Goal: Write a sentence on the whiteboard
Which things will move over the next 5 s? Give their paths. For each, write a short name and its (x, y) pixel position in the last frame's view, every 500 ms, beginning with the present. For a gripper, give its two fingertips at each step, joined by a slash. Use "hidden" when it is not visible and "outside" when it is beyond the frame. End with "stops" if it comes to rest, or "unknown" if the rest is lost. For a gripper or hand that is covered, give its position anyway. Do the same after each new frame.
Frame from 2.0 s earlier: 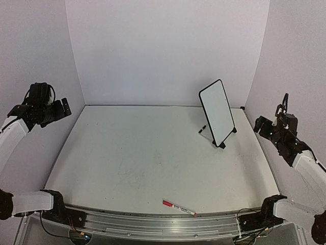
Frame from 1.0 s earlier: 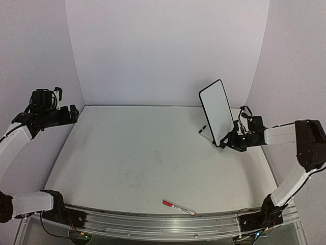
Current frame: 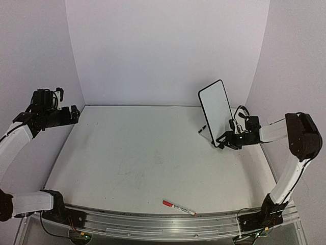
black-framed whiteboard: (217, 114) (214, 115) (213, 117) (205, 119) (197, 121) (186, 124) (166, 129) stops
left gripper: (80, 114)/(66, 116) (80, 114)/(66, 116) (80, 114)/(67, 116) (81, 115)/(67, 116) (81, 115)/(67, 116) (81, 115)/(67, 116) (81, 114)/(67, 116) (82, 115)/(69, 117) (85, 118)/(72, 120) (89, 118)/(76, 121) (98, 125)/(85, 129)
right gripper: (216, 140)/(221, 143) (206, 144)/(210, 146) (200, 149)/(204, 151) (193, 153)/(197, 154) (185, 157)/(189, 158) (173, 162)/(178, 163) (147, 170)/(160, 169) (158, 182)/(167, 189) (174, 204)/(184, 210) (172, 207)/(182, 216) (175, 207)/(182, 215)

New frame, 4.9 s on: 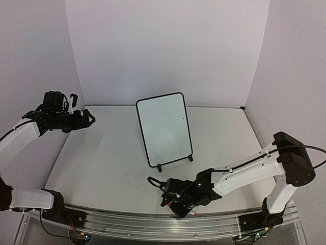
white marker pen: (181, 209) (177, 205) (160, 188) (156, 186) (155, 183) (154, 169) (152, 156) (150, 143) (150, 143) (150, 146) (151, 148)
red marker cap: (168, 204) hidden (148, 179) (144, 177) (143, 174) (141, 163) (138, 152) (136, 142) (134, 142) (133, 143) (135, 146)
left gripper: (95, 119)/(82, 122) (111, 147)/(98, 154) (135, 170)/(125, 175) (142, 174)/(137, 177) (147, 172)/(144, 176) (144, 161)/(142, 164) (141, 150)/(140, 153) (138, 139)/(138, 142) (137, 139)/(136, 142) (136, 141)/(135, 145) (138, 144)/(137, 147)
right gripper: (175, 207)/(182, 216) (174, 206)/(180, 211) (156, 189)/(162, 188) (153, 188)/(159, 186) (152, 185)/(158, 183) (150, 172)/(154, 169) (147, 159)/(149, 156) (145, 146)/(146, 143) stops

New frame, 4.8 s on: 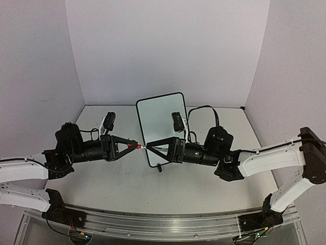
white marker pen: (150, 148) (151, 149) (151, 149) (155, 148) (170, 146) (177, 147) (181, 148) (180, 152) (181, 152) (178, 142) (170, 128)
red marker cap: (134, 146) (135, 147) (135, 146) (131, 143) (115, 133) (116, 156) (116, 172) (121, 165) (120, 164) (119, 170) (119, 175)
left gripper: (138, 143)/(137, 147) (139, 144)/(138, 148) (139, 144)/(138, 147) (134, 141)/(133, 144) (117, 130)/(117, 133) (119, 155)/(117, 158) (119, 170)/(117, 173) (125, 164)/(122, 167) (129, 160)/(119, 163) (128, 140)/(115, 142) (134, 123)/(125, 125)
right gripper: (147, 147)/(147, 144) (148, 148)/(148, 145) (148, 148)/(148, 145) (153, 148)/(153, 145) (169, 146)/(170, 144) (175, 147)/(176, 145) (179, 148)/(180, 146) (178, 152)/(179, 150) (179, 153)/(180, 150) (176, 143)/(176, 141) (169, 128)/(169, 126)

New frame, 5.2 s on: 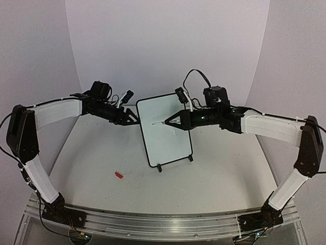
white marker pen: (167, 122) (160, 117) (159, 117) (157, 116) (155, 116) (154, 116) (154, 108) (155, 106) (157, 111) (158, 113) (159, 106)
left gripper: (140, 122)/(133, 124) (142, 119)/(140, 121) stops
right gripper: (165, 123)/(166, 120) (158, 118)/(159, 116) (157, 117)/(157, 115) (155, 116)/(155, 114) (153, 116)/(154, 114) (152, 116)/(153, 114) (152, 109)/(153, 107) (153, 107)/(154, 105) (155, 112)/(156, 110) (157, 114)/(157, 112) (157, 107)/(157, 105)

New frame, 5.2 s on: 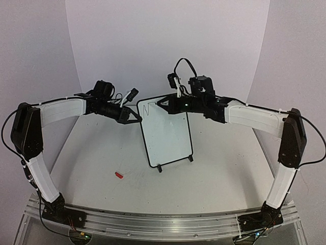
white marker pen: (159, 103) (162, 110) (162, 110) (162, 110) (163, 108) (162, 108) (162, 111) (166, 108) (166, 108) (166, 109) (166, 111)
right gripper: (157, 104)/(157, 102) (160, 111)/(161, 109) (160, 111)/(161, 109) (160, 111)/(161, 109) (162, 109)/(162, 107) (160, 109)/(161, 106) (160, 111)/(161, 109) (164, 109)/(165, 107) (165, 109)/(165, 107) (164, 110)/(165, 108) (164, 112)/(165, 110)

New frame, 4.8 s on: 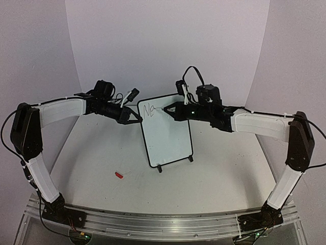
white marker pen: (165, 109) (166, 114) (167, 109) (169, 113) (170, 109) (170, 106) (172, 111) (158, 133) (155, 129) (156, 124) (157, 132)
right gripper: (164, 110)/(164, 108) (165, 115)/(165, 113) (165, 110)/(166, 108) (167, 114)/(168, 112) (168, 110)/(168, 108) (168, 107)/(169, 105) (170, 112)/(170, 110) (155, 134)/(156, 131) (154, 130)/(154, 128) (154, 125)/(155, 123) (156, 133)/(156, 131)

